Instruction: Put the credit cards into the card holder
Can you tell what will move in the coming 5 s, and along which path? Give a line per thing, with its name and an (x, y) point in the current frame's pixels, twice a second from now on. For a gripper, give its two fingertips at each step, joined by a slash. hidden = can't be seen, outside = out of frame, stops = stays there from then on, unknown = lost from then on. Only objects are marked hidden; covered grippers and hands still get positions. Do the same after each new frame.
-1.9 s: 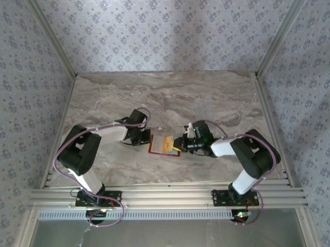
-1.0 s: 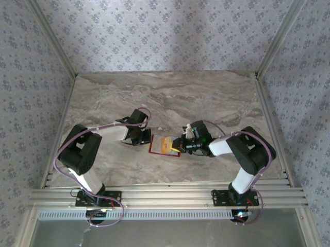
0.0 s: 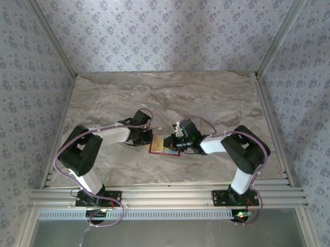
red card holder: (166, 146) (166, 146) (166, 146) (166, 146) (166, 146) (171, 148) (172, 148) (169, 149) (165, 150) (162, 149) (162, 150)
gold credit card: (158, 144) (158, 144) (159, 145) (159, 145) (159, 145) (164, 148) (164, 149) (161, 150) (158, 151) stops
robot's right gripper: (162, 145)/(162, 145) (161, 146)/(166, 147) (170, 141)/(176, 140) (172, 142)/(178, 141) (174, 143)/(176, 142) (177, 141)/(181, 140) (178, 142)/(180, 141) (175, 140)/(176, 140) (159, 142)/(161, 141) (153, 146)/(159, 146) (149, 147)/(158, 147)

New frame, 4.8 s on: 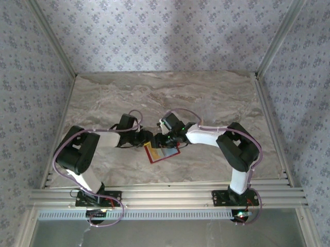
red card holder: (162, 150) (162, 150) (163, 150) (163, 150) (163, 150) (163, 150) (167, 149) (174, 149) stops
gold credit card: (155, 152) (156, 152) (156, 153) (156, 153) (156, 153) (156, 153) (160, 152) (168, 150) stops
gold credit card: (202, 125) (202, 125) (202, 125) (202, 125) (202, 125) (202, 125) hidden (186, 122) (180, 142) (177, 140) (176, 143)
robot's left gripper: (152, 141)/(154, 140) (137, 144)/(142, 139) (144, 148)/(152, 146) (145, 148)/(153, 146) (145, 148)/(153, 146) (145, 148)/(153, 146) (148, 147)/(154, 145) (157, 144)/(162, 144) stops
robot's right gripper: (152, 146)/(159, 146) (153, 145)/(161, 144) (192, 125)/(200, 125) (198, 123)/(204, 123) (201, 124)/(207, 123) (203, 124)/(203, 124) (203, 121)/(203, 121) (188, 125)/(188, 125) (182, 142)/(182, 142) (181, 141)/(181, 141) (179, 143)/(179, 143)

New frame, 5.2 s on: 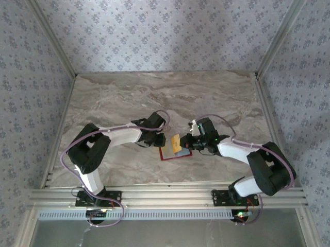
gold credit card: (176, 144) (176, 146) (176, 147) (175, 148) (175, 149) (170, 149) (166, 150) (166, 152) stops
robot's left gripper: (159, 143)/(162, 144) (159, 143)/(162, 144) (160, 143)/(163, 144) (160, 144)/(163, 144) (160, 143)/(163, 143) (161, 144)/(163, 144) (160, 142)/(163, 142) (154, 148)/(158, 148) (151, 148)/(155, 148) (156, 157)/(157, 157) (158, 156)/(158, 156)
robot's right gripper: (179, 143)/(179, 144) (180, 146)/(180, 146) (179, 147)/(179, 147) (179, 148)/(179, 148) (179, 151)/(179, 151) (174, 150)/(174, 150) (169, 151)/(171, 151) (169, 150)/(173, 151) (169, 151)/(173, 151) (168, 152)/(170, 152) (167, 150)/(172, 150)

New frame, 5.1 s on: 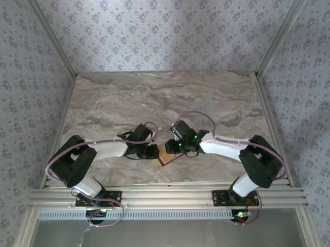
robot's left gripper: (158, 157)/(158, 156) (159, 156)/(160, 156) (159, 156)/(160, 156) (161, 155)/(162, 155) (160, 154)/(162, 154) (146, 153)/(151, 152) (139, 151)/(146, 149) (153, 142)/(159, 141) (163, 149)/(166, 149) (161, 150)/(164, 150) (160, 150)/(163, 150)
robot's right gripper: (168, 149)/(175, 148) (177, 144)/(189, 140) (186, 142)/(189, 140) (181, 136)/(181, 136) (163, 151)/(163, 151) (160, 153)/(160, 153) (153, 153)/(162, 151) (175, 143)/(180, 142) (177, 148)/(186, 148) (174, 147)/(183, 148) (165, 146)/(169, 146)

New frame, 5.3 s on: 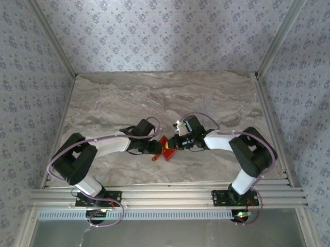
red card holder: (166, 148) hidden (176, 149) stops
robot's left gripper: (155, 151)/(160, 151) (138, 150)/(146, 148) (132, 148)/(140, 145) (144, 143)/(154, 142) (160, 147)/(172, 149) stops
robot's right gripper: (166, 146)/(167, 146) (195, 137)/(197, 137) (170, 149)/(177, 145) (176, 141)/(185, 138) (189, 147)/(194, 146) (185, 143)/(191, 143) (186, 146)/(190, 145) (186, 144)/(186, 144) (183, 144)/(183, 144) (178, 146)/(179, 145) (177, 145)/(178, 145)

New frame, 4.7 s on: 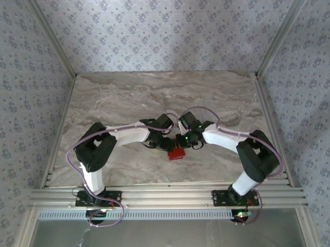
robot's left gripper: (160, 148)/(171, 150) (160, 148)/(171, 150) (160, 148)/(171, 150) (160, 148)/(170, 149) (160, 148)/(170, 149) (159, 148)/(170, 149) (159, 146)/(167, 144) (158, 145)/(167, 142) (156, 144)/(165, 141) (140, 137)/(154, 133) (118, 124)/(136, 119)
robot's right gripper: (177, 145)/(178, 145) (177, 145)/(178, 145) (178, 146)/(178, 146) (177, 145)/(177, 145) (177, 145)/(177, 145) (177, 146)/(177, 146) (174, 147)/(174, 147) (173, 146)/(174, 146) (170, 147)/(175, 146) (166, 150)/(176, 147) (165, 144)/(181, 140)

